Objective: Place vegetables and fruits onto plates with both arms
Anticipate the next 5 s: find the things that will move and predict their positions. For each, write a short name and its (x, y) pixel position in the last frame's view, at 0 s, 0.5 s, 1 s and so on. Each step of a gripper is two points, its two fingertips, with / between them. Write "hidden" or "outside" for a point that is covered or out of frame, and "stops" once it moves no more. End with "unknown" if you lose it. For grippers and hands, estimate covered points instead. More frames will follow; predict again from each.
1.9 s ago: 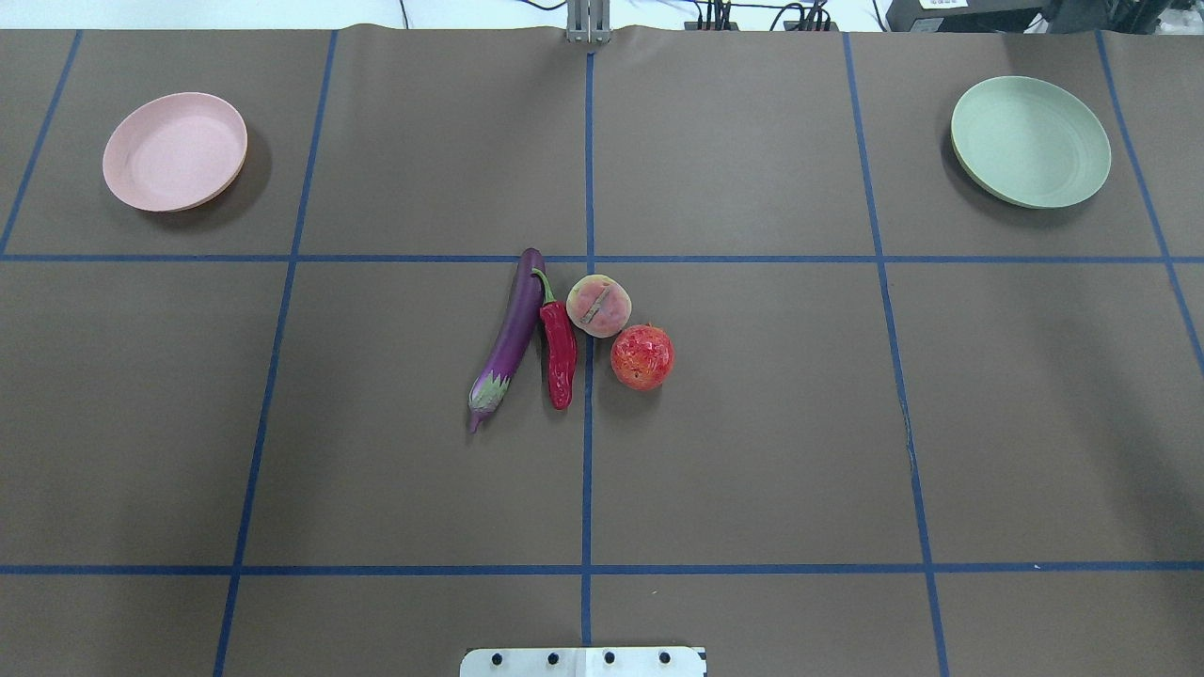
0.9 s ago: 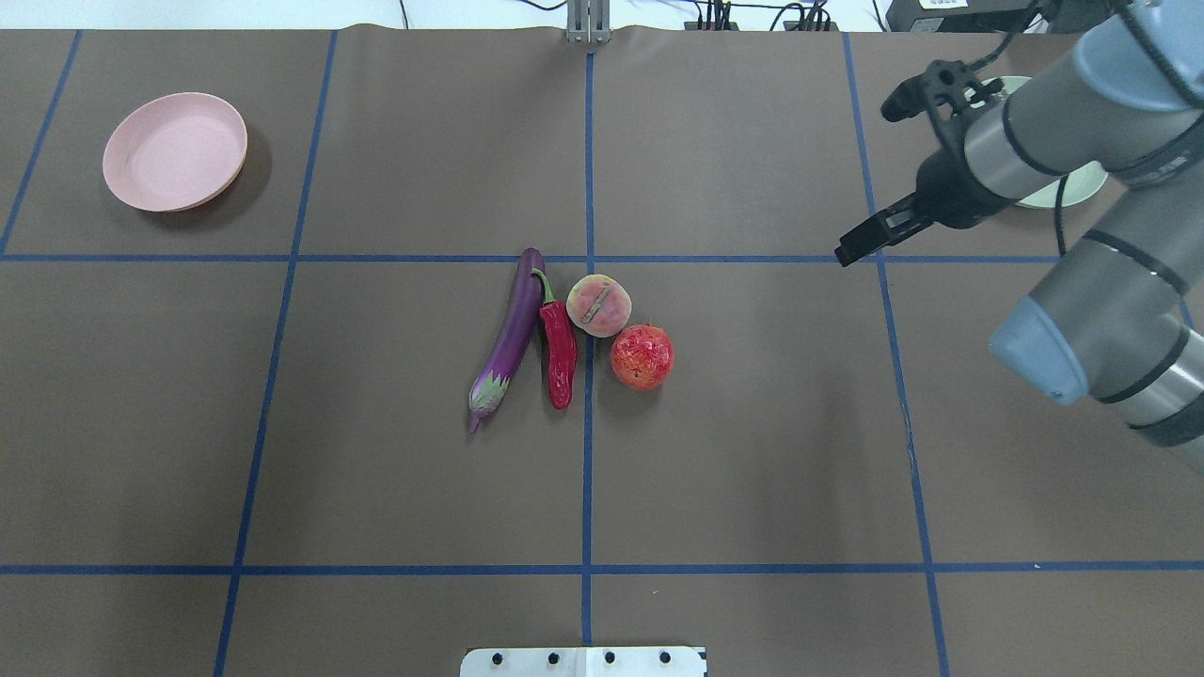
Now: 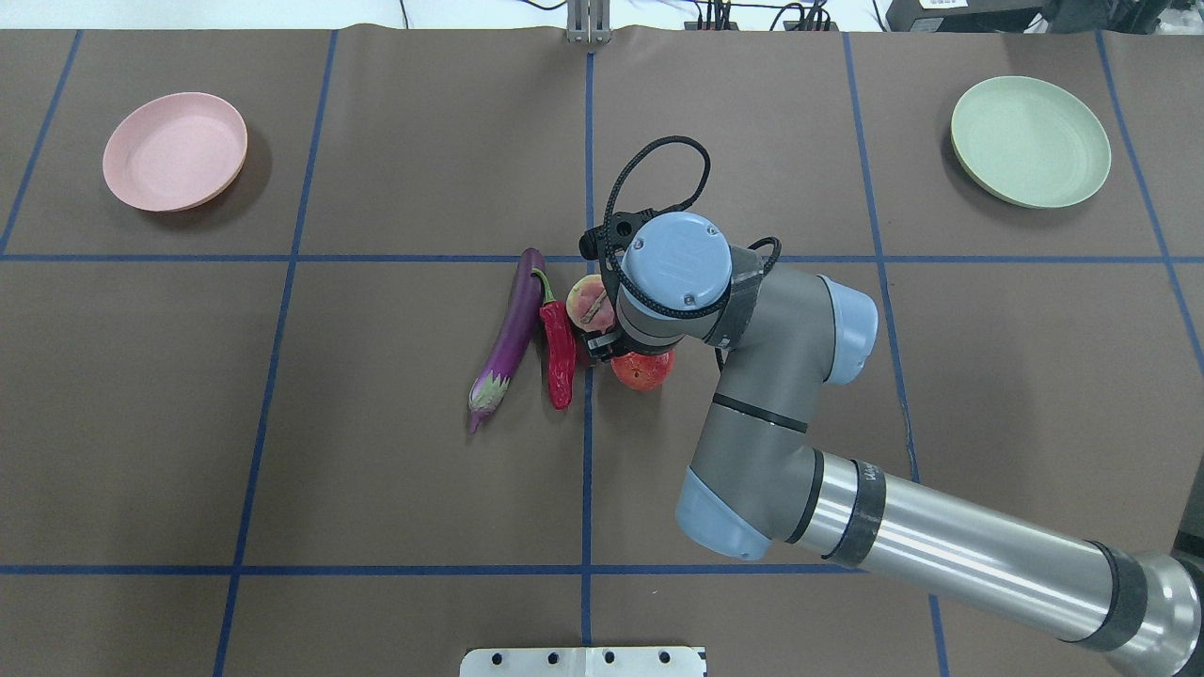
red pomegranate: (641, 357) (648, 351) (692, 315) (841, 205) (967, 139) (989, 147) (1007, 153) (997, 140) (987, 128) stops
robot's right gripper: (607, 354)/(671, 329) (617, 373)/(675, 348) (649, 337)/(702, 312) (817, 218)/(861, 187) (961, 152)/(1000, 126) (1023, 147)/(1076, 126) (978, 115)/(1038, 103) (790, 149)/(848, 134) (602, 229)/(669, 211) (562, 291)/(628, 271) (567, 322)/(631, 299)

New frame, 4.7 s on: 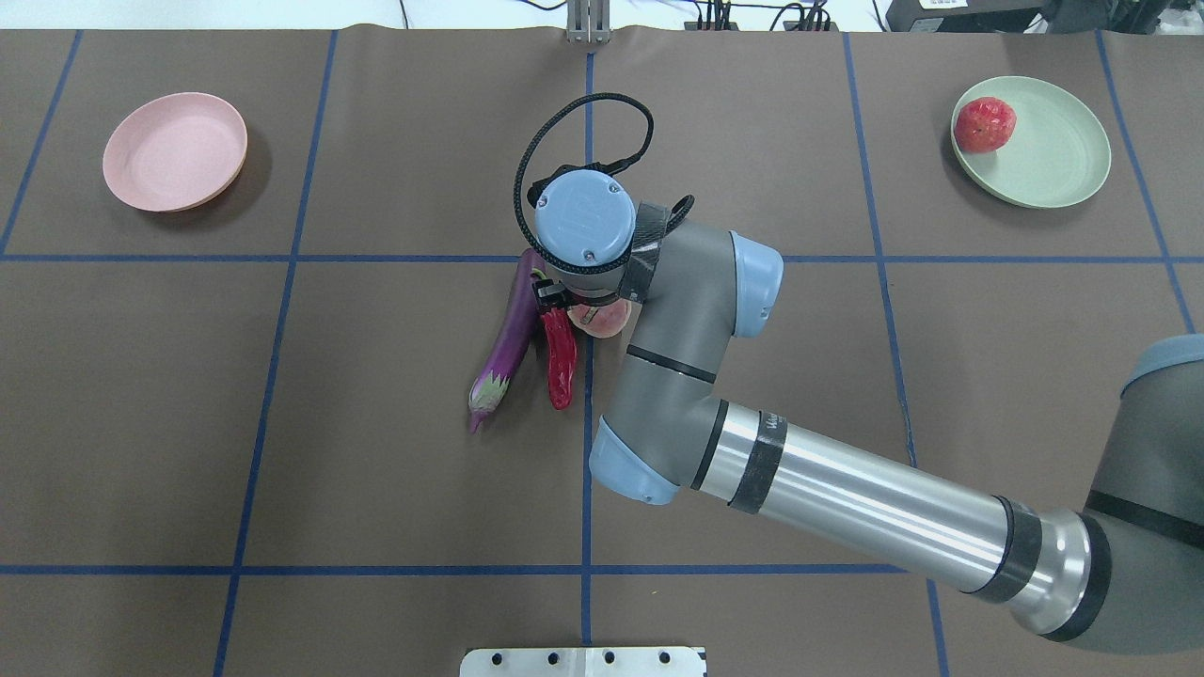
pink-yellow peach: (598, 305) (598, 305) (624, 268) (778, 177) (1013, 95) (1071, 106) (1056, 154) (1035, 167) (1026, 170) stops
robot's left gripper: outside outside outside outside outside outside outside outside outside outside (53, 169)/(123, 183)
robot's right gripper: (567, 304)/(632, 283) (566, 326)/(629, 303) (594, 289)/(646, 272) (743, 190)/(795, 174) (1003, 100)/(1054, 83) (1067, 111)/(1116, 102) (1027, 142)/(1082, 134) (1091, 135)/(1156, 126) outside outside outside

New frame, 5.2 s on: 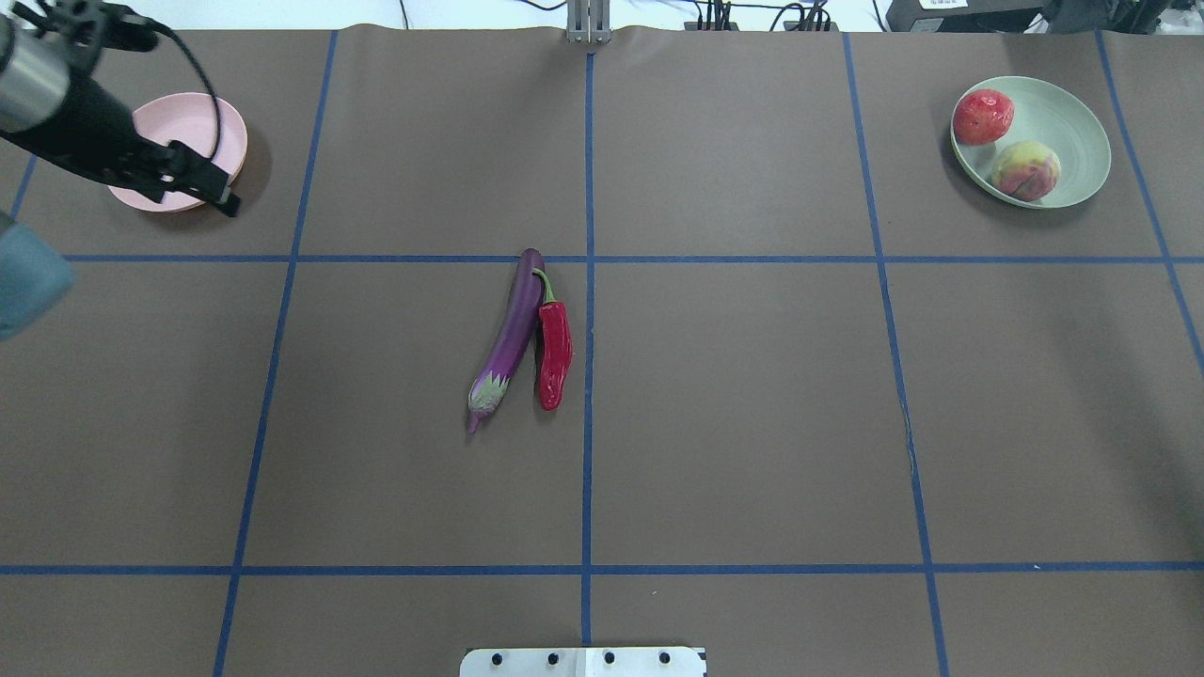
purple eggplant: (508, 340) (508, 340) (508, 340) (508, 340) (506, 339) (478, 306) (424, 239) (366, 173) (233, 120) (178, 113) (166, 121)
robot's left gripper: (162, 196)/(230, 209) (362, 283)/(432, 293) (434, 350)/(500, 366) (463, 362)/(525, 379) (477, 370)/(511, 379) (475, 374)/(507, 383) (463, 338)/(487, 343) (345, 216)/(370, 219) (195, 146)/(218, 153) (125, 136)/(154, 150) (123, 116)/(183, 146)

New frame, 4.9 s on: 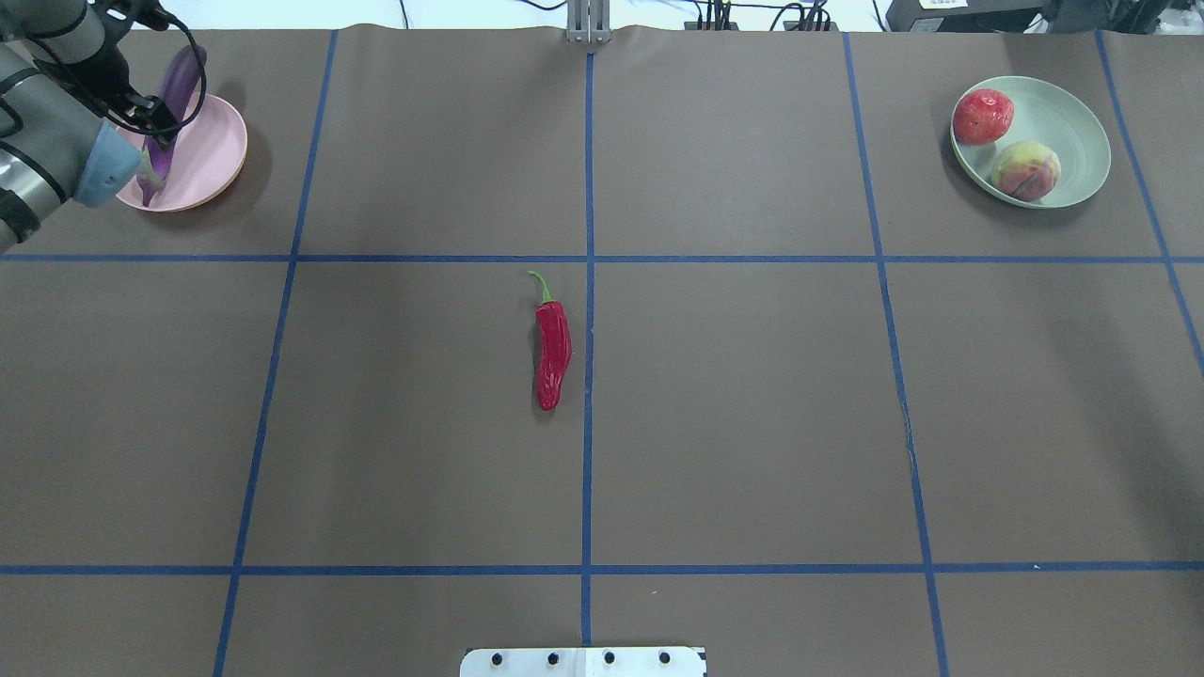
red chili pepper: (551, 348) (551, 348) (551, 348) (551, 348) (557, 341) (525, 297) (417, 218) (340, 199) (262, 181) (185, 162) (184, 162)
robot's left gripper: (112, 122)/(168, 150) (211, 127)/(275, 145) (426, 229)/(492, 231) (521, 321)/(588, 322) (552, 343)/(585, 343) (530, 298)/(553, 298) (404, 212)/(426, 216) (226, 137)/(247, 145) (151, 127)/(196, 144) (121, 111)/(183, 133) outside/(41, 144)

